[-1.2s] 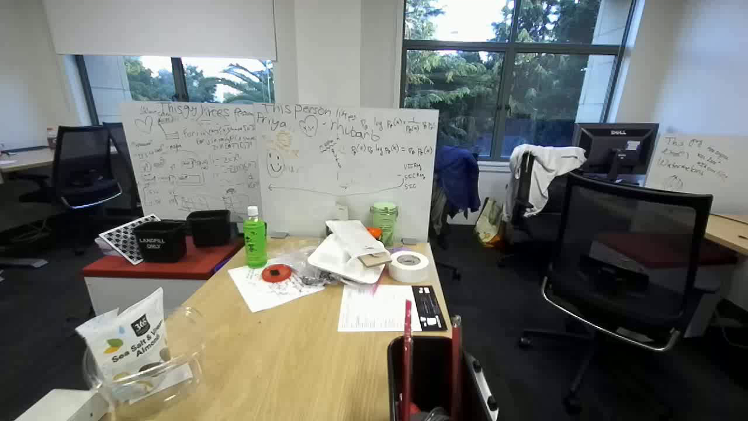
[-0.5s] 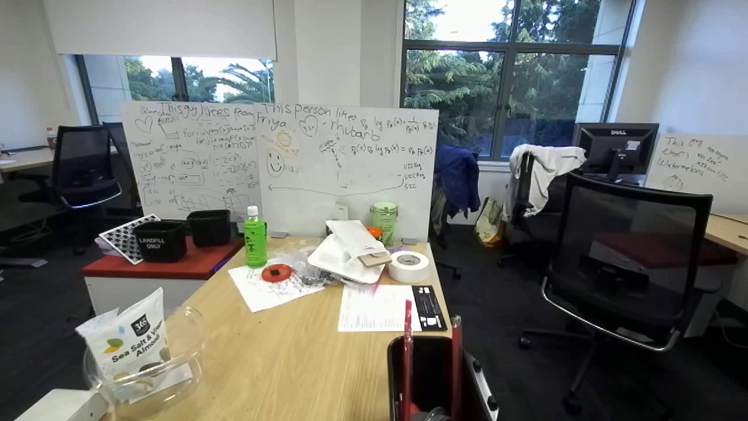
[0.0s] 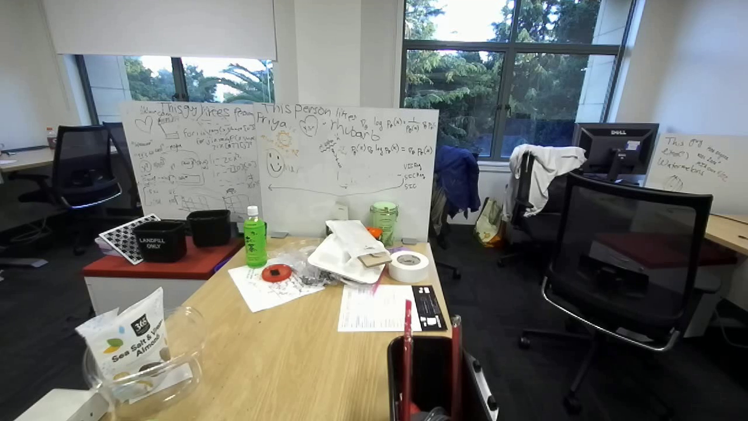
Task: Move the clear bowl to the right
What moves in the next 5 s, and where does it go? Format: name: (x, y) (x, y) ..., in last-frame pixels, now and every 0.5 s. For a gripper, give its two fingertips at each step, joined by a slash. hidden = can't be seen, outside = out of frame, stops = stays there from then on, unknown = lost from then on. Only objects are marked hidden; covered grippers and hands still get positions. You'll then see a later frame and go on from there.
robot gripper: outside outside outside outside outside (73, 304)/(62, 284) (119, 342)/(108, 317) (125, 350)/(113, 323) (150, 374)/(134, 341) (167, 381)/(152, 352) (174, 374)/(164, 357)

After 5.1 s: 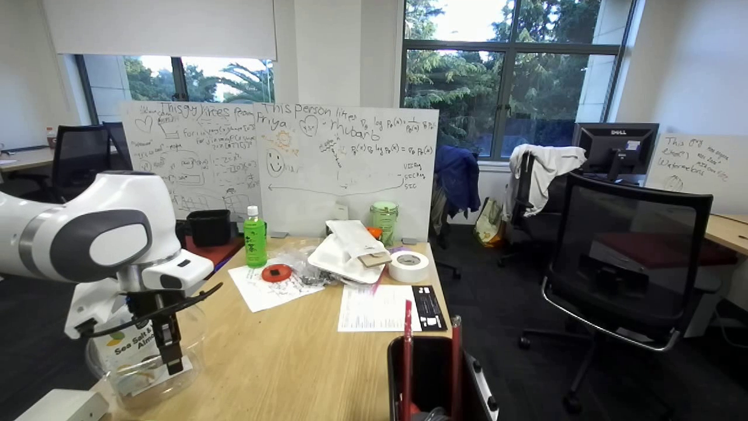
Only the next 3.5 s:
clear plastic bowl: (147, 358) (165, 351) (195, 351) (219, 357) (228, 363) stops
white bag of almonds: (132, 337) (153, 329) (191, 328) (223, 335) (240, 349) stops
robot gripper: (175, 372)/(167, 358) (183, 363)/(178, 354) (206, 367)/(202, 359) (219, 389)/(216, 380) (203, 413)/(224, 384) (186, 404)/(217, 364) (169, 390)/(216, 336) (157, 375)/(206, 324)

